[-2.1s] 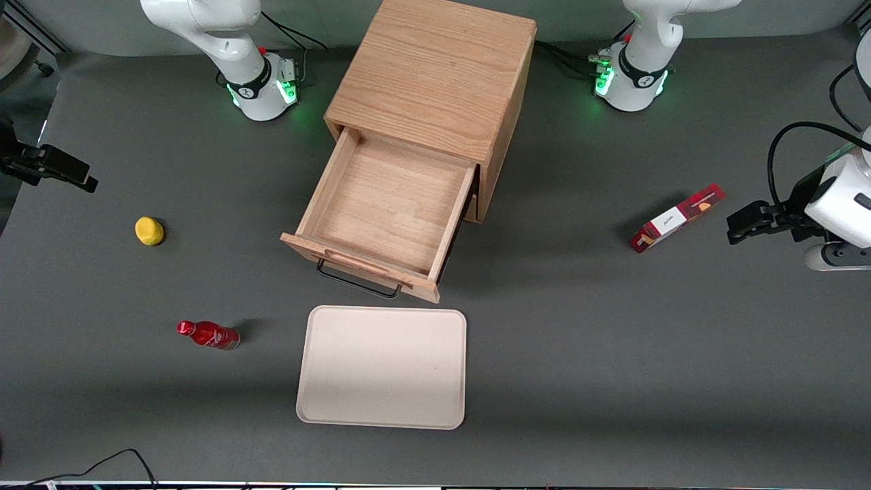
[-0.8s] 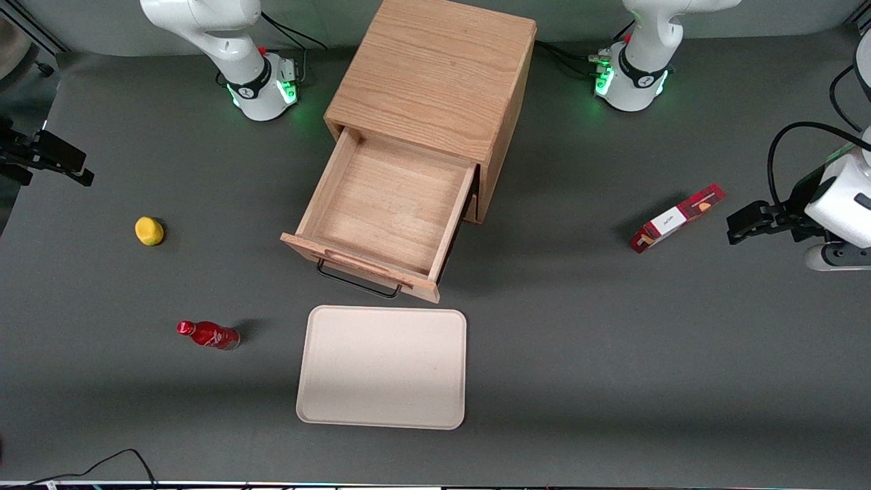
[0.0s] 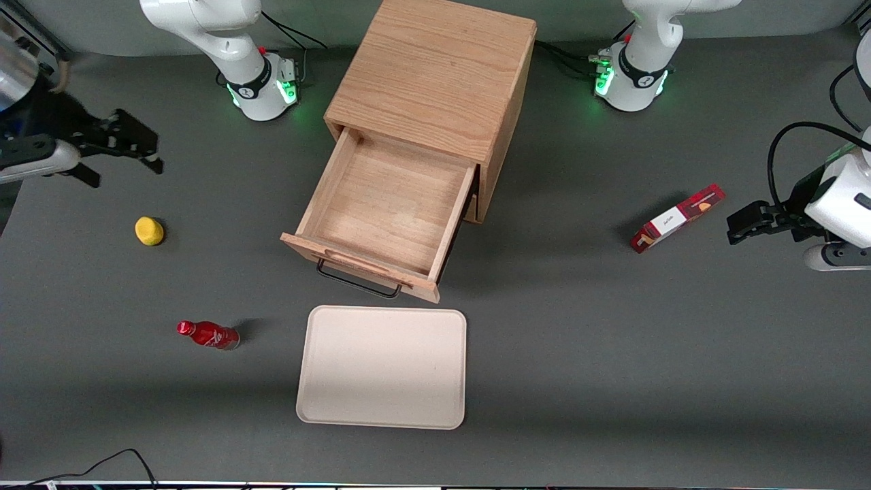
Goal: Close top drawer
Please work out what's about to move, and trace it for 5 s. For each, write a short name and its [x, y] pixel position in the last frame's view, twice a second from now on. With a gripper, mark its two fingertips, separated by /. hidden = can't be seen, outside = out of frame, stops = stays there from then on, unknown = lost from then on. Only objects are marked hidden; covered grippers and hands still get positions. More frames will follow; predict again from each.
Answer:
gripper: [105, 183]/[163, 170] [176, 201]/[226, 176] [206, 257]/[246, 214] [236, 288]/[265, 242] [266, 303]/[290, 262] [285, 305]/[311, 267] [299, 318]/[326, 283] [311, 316]/[337, 282] [322, 313]/[346, 278] [328, 307]/[351, 274] [333, 307]/[356, 274]

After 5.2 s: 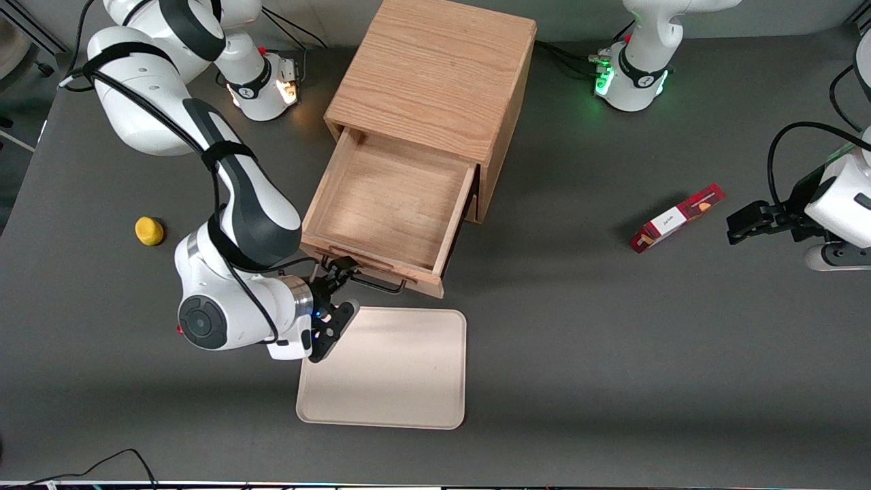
wooden top drawer: [389, 210] [395, 196] [402, 182] [407, 171] [411, 162] [416, 151] [424, 135] [429, 122] [431, 118] stops
gripper: [335, 306]/[358, 272] [348, 292]/[369, 258] [354, 275]/[374, 240] [357, 265]/[377, 229] [362, 256]/[381, 219] [369, 244]/[387, 207] [379, 232]/[398, 195] [392, 215]/[409, 177] [396, 207]/[413, 170] [398, 205]/[415, 168] [401, 199]/[419, 159]

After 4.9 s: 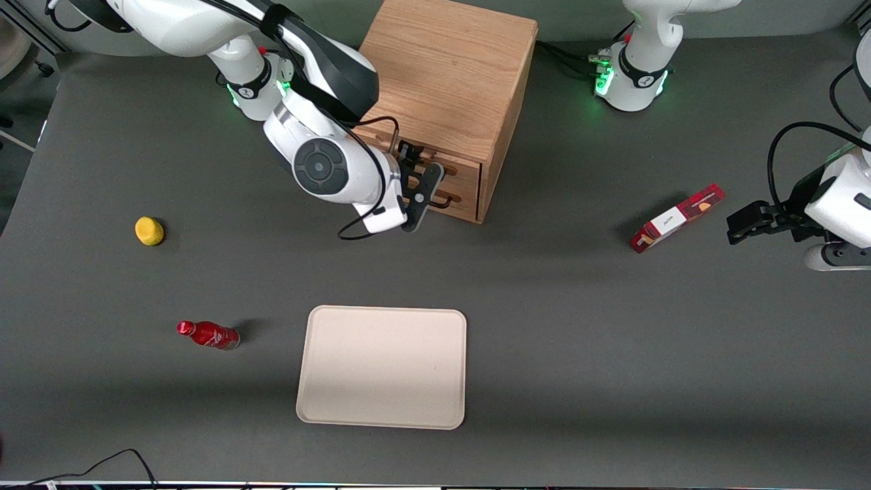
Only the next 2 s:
gripper: [401, 201]/[418, 163] [391, 191]/[414, 149] [296, 107]/[345, 76] [65, 107]/[128, 103] [83, 158]/[134, 160]

